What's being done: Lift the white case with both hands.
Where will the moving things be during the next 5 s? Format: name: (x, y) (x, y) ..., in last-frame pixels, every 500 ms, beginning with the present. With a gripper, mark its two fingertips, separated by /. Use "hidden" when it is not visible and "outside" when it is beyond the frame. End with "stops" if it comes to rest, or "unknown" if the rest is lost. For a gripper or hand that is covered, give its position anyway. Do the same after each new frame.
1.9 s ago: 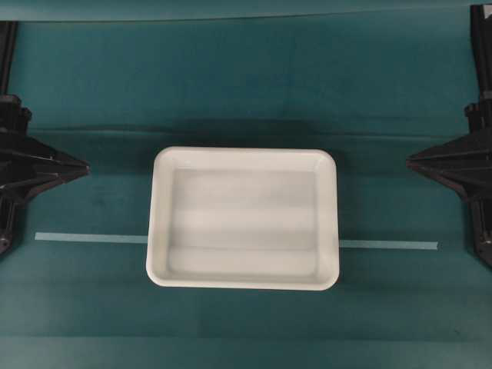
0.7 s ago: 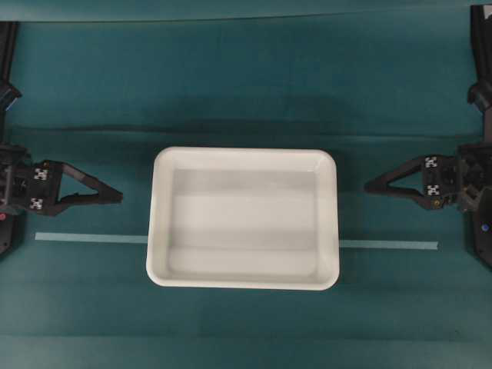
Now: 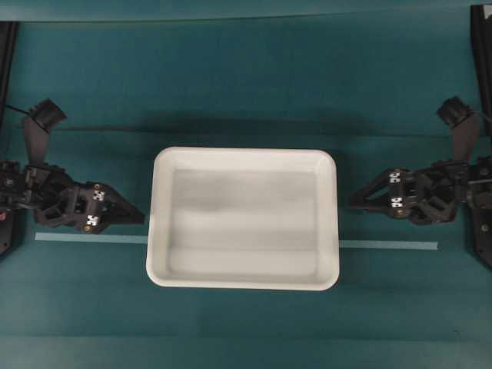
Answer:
white rectangular case: (244, 218) (244, 218) (244, 218) (244, 218) (243, 218) (243, 218) (245, 215) (252, 208) (257, 192) (263, 177) (265, 161)
robot's left gripper: (134, 215)/(155, 222) (135, 211)/(158, 217) (156, 211)/(180, 216) (154, 212)/(178, 218) (157, 213)/(176, 217) (166, 214)/(169, 215) (169, 212)/(172, 212) (161, 198)/(163, 198) (153, 186)/(155, 185) (150, 170)/(152, 169) (139, 157)/(140, 156)
robot's right gripper: (344, 198)/(363, 204) (324, 200)/(350, 204) (309, 197)/(330, 205) (309, 199)/(330, 207) (309, 203)/(329, 210) (319, 209)/(324, 211) (320, 204)/(324, 207) (347, 195)/(350, 198) (362, 178)/(365, 182) (385, 162)/(386, 167) (396, 143)/(396, 149)

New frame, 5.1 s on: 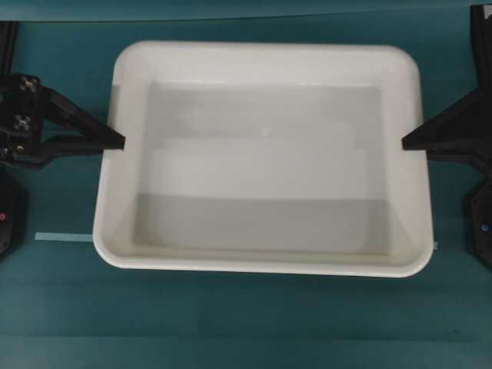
white rectangular case: (265, 158) (270, 154) (266, 170) (262, 187) (256, 203) (250, 212) (247, 217) stops
robot's left gripper: (137, 153)/(139, 152) (139, 147)/(141, 146) (144, 153)/(146, 152) (158, 181)/(161, 181) (158, 201)/(162, 201) (156, 210)/(160, 210) (153, 215)/(156, 215) (155, 216)/(158, 216) (160, 215)/(163, 216) (147, 216)/(180, 218) (147, 215)/(184, 217)
robot's right gripper: (401, 138)/(401, 144) (411, 135)/(411, 141) (400, 144)/(401, 149) (367, 173)/(370, 176) (350, 196)/(354, 198) (337, 205)/(342, 207) (331, 212)/(337, 214) (330, 214)/(335, 215) (329, 214)/(335, 216) (319, 214)/(353, 220) (318, 214)/(350, 219)

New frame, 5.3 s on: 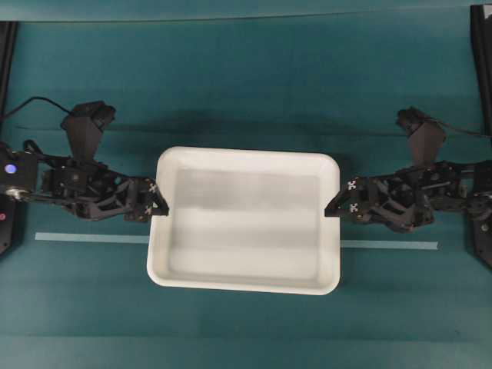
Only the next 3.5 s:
robot's left gripper: (145, 211)/(181, 215) (134, 201)/(165, 206) (127, 183)/(146, 199) (127, 162)/(129, 195) (117, 143)/(105, 199) (102, 129)/(85, 196) (102, 129)/(85, 197) (104, 134)/(87, 203)
robot's right gripper: (319, 208)/(349, 215) (328, 190)/(349, 193) (332, 185)/(345, 172) (334, 177)/(339, 142) (356, 168)/(354, 115) (379, 163)/(373, 98) (375, 173)/(368, 108) (367, 181)/(361, 117)

